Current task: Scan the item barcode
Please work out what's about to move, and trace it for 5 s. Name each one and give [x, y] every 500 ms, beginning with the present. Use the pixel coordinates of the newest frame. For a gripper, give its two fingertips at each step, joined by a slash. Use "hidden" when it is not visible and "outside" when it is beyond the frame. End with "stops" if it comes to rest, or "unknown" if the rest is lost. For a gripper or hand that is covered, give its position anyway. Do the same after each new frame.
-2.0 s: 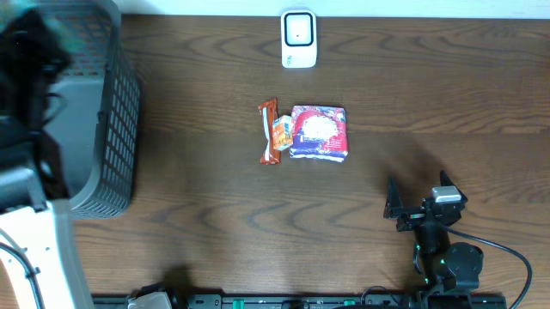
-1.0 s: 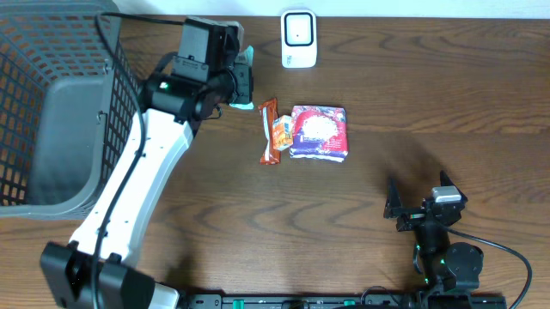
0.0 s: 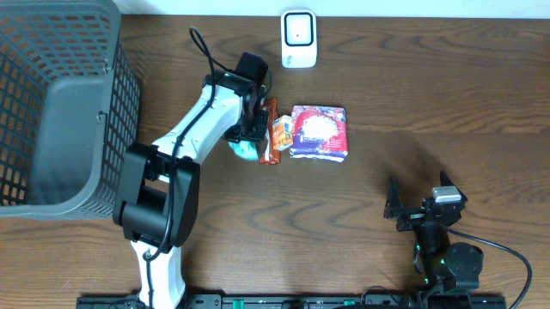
purple and red pouch: [319, 133] [319, 133] [319, 133] [319, 133] [319, 133] [319, 133] [319, 133] [319, 133] [319, 133] [336, 130] [380, 128]
small orange packet: [283, 132] [283, 132] [283, 132] [283, 132] [283, 132] [283, 132] [283, 132] [283, 132] [283, 132] [290, 135] [298, 137]
left gripper: [255, 136]/[241, 136] [255, 117]/[239, 130] [241, 103]/[240, 139] [235, 124]/[233, 160] stops
right gripper: [391, 178]/[443, 171] [391, 178]/[443, 171] [391, 178]/[443, 171] [387, 185]/[434, 170] [376, 203]/[412, 167] [391, 147]/[442, 130] [361, 118]/[374, 118] [342, 124]/[346, 126] [328, 137]/[335, 140] [344, 136]/[349, 139] [381, 131]/[386, 135]

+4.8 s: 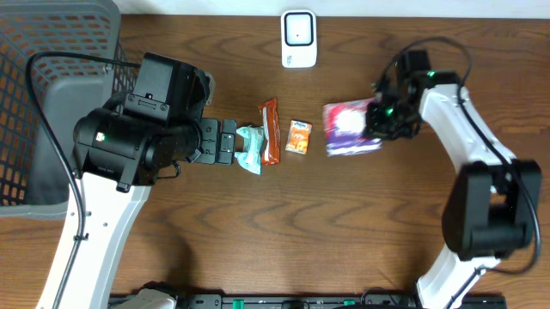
purple and red pouch: [352, 128] [421, 128] [396, 132] [381, 133] [366, 134] [351, 135] [350, 137] [375, 136] [385, 135] [345, 130] [345, 130]
right gripper: [364, 130]/[368, 134] [406, 133]/[412, 136] [366, 143]/[375, 144] [363, 140]/[370, 141] [359, 136]/[366, 138] [356, 132]/[361, 136] [362, 136]/[367, 138] [364, 143]/[371, 144] [354, 143]/[366, 143] [317, 120]/[343, 122] [355, 123]/[365, 125]

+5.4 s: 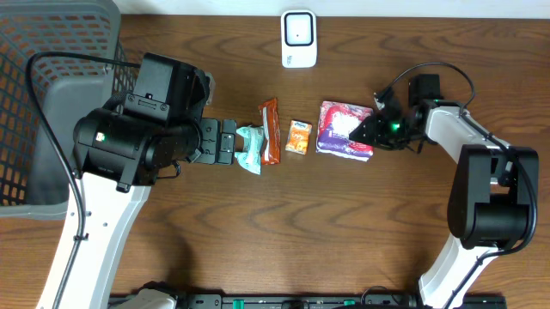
purple and red pouch: [345, 130] [326, 53] [309, 29] [412, 41] [449, 60] [463, 79] [477, 99] stops
small orange packet: [298, 137] [298, 137] [298, 137] [298, 137] [298, 137] [298, 137] [298, 137] hidden hidden [331, 142] [330, 142]
right gripper: [349, 136]/[355, 140] [334, 61]/[338, 66] [314, 39]/[317, 50] [417, 54]/[421, 64] [402, 75]/[407, 82] [348, 96]/[356, 101] [295, 117]/[304, 120] [292, 131]/[306, 132] [288, 145]/[307, 143] [302, 149]/[322, 144] [312, 152]/[332, 144]

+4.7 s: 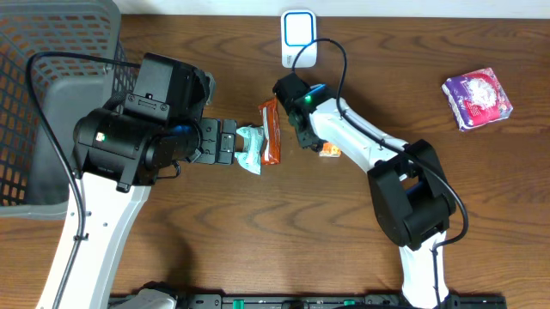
small orange packet: [331, 142] [330, 142] [334, 144] [321, 93] [315, 24] [311, 23] [305, 21] [299, 17] [298, 18] [305, 29] [367, 40]
right gripper: [313, 149]/[332, 141] [311, 154]/[332, 146] [313, 156]/[333, 149] [317, 89]/[322, 96] [310, 24]/[316, 32] [306, 23]/[311, 31] [301, 20]/[306, 30] [294, 16]/[300, 26] [293, 16]/[299, 27] [300, 27]/[304, 39] [367, 37]/[369, 49]

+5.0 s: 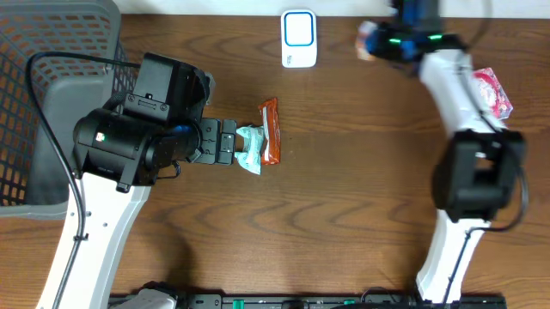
teal snack packet: [249, 149] [249, 149] [249, 149] [249, 149] [249, 149] [250, 149] [247, 152] [241, 156] [236, 159] stops
purple and red pouch: [477, 99] [477, 99] [497, 100] stops
small orange packet: [367, 40] [436, 98] [467, 124] [466, 122] hidden [466, 122] stops
red-orange candy bar: [270, 131] [270, 131] [270, 131] [270, 131] [270, 131] [270, 131] [265, 134] [257, 138] [261, 139] [299, 135] [345, 130]
right gripper: [367, 37]/[369, 49] [428, 95]/[443, 97] [451, 116]/[471, 117] [394, 82]/[406, 84] [322, 85]/[330, 89] [283, 116]/[291, 115] [263, 130]/[270, 127] [255, 132]/[261, 130] [259, 133]/[265, 130] [297, 130]/[303, 126] [342, 124]/[348, 121]

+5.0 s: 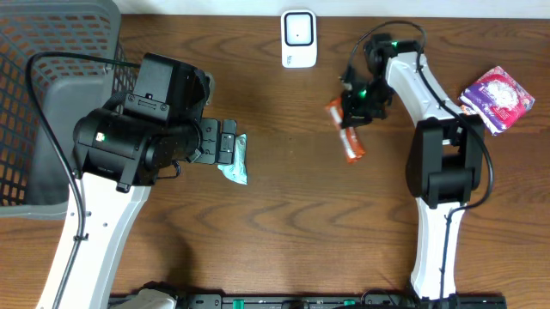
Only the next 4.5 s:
red-orange candy bar: [345, 130] hidden hidden [364, 126] [361, 125] [345, 87] [299, 15] [369, 53] [408, 85] [447, 116]
right gripper: [342, 124]/[348, 121] [353, 115]/[364, 113] [318, 125]/[330, 122] [359, 94]/[379, 94] [354, 110]/[369, 109] [339, 82]/[347, 82] [297, 15]/[303, 18] [359, 49]/[370, 50] [349, 55]/[358, 58] [339, 62]/[347, 67]

